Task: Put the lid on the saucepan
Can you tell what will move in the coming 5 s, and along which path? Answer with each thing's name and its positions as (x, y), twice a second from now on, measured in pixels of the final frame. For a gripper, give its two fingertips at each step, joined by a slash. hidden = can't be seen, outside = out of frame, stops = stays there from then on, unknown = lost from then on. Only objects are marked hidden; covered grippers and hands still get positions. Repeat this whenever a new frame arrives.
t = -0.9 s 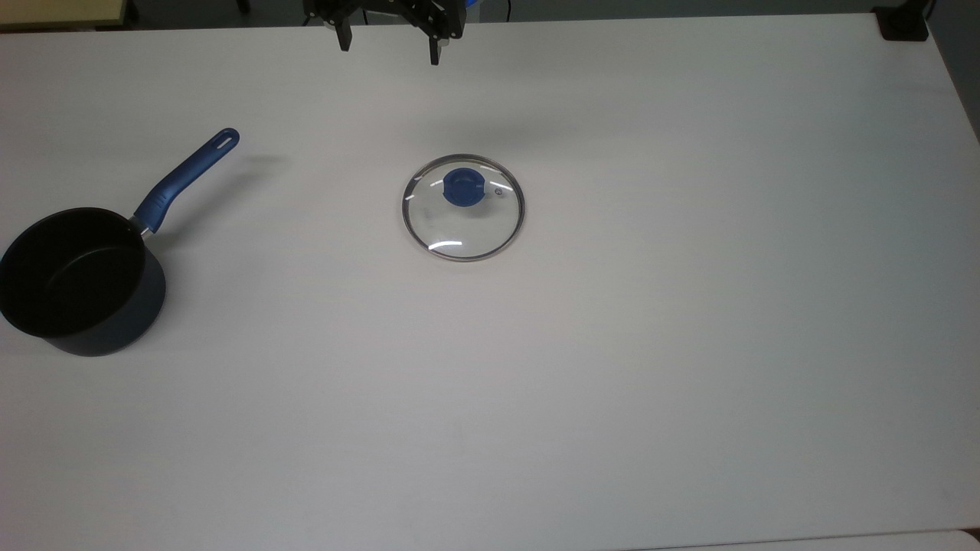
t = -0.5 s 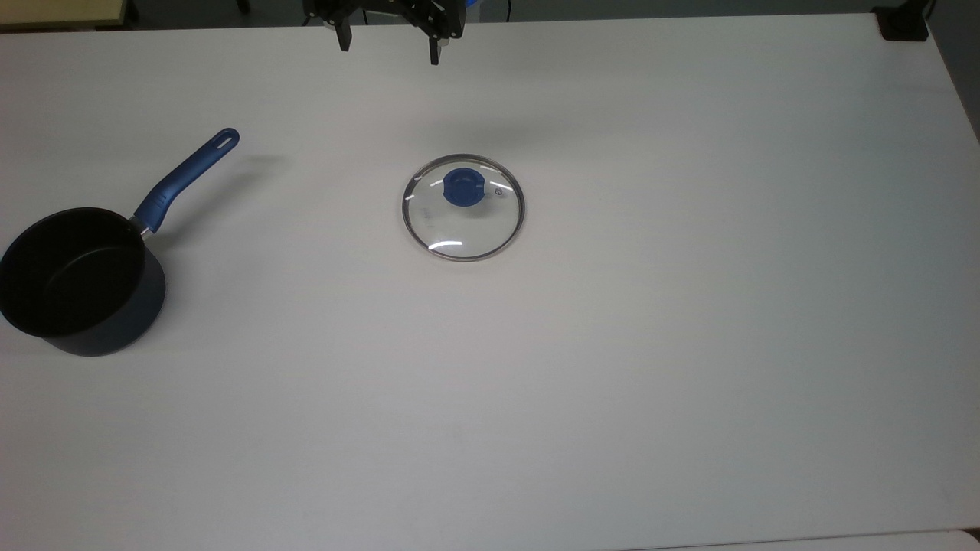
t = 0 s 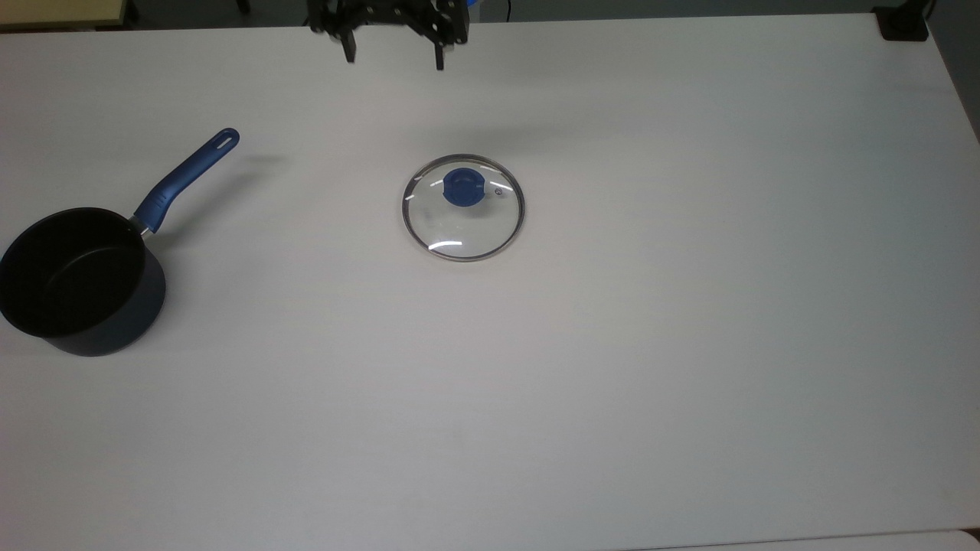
glass lid with blue knob: (464, 207) (464, 207) (464, 207) (465, 210) (458, 212) (325, 212) (155, 219) (71, 232) (46, 245) (46, 253) (47, 254)
gripper: (356, 57)/(436, 63) (413, 143)/(482, 142) (426, 176)/(491, 174) (444, 184)/(487, 182) (443, 191)/(484, 190) (322, 178)/(369, 185) (123, 167)/(172, 179) (53, 195)/(102, 208) (22, 198)/(71, 211) (33, 213)/(80, 226) (34, 214)/(81, 227)

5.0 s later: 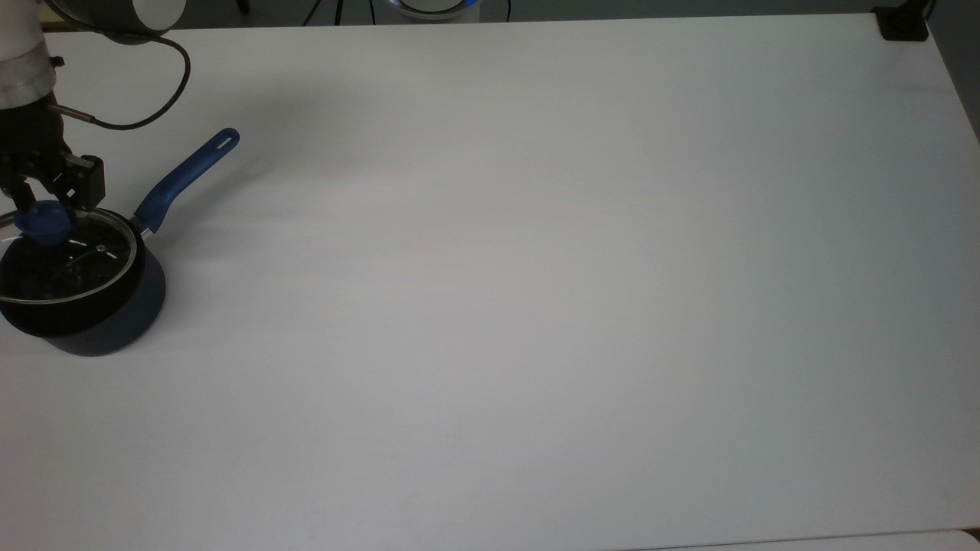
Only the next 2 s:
glass lid with blue knob: (47, 254) (53, 253) (59, 254) (69, 269) (69, 269)
gripper: (34, 214)/(81, 227) (40, 212)/(87, 225) (44, 215)/(90, 228) (41, 218)/(112, 238) (171, 175)/(250, 195)

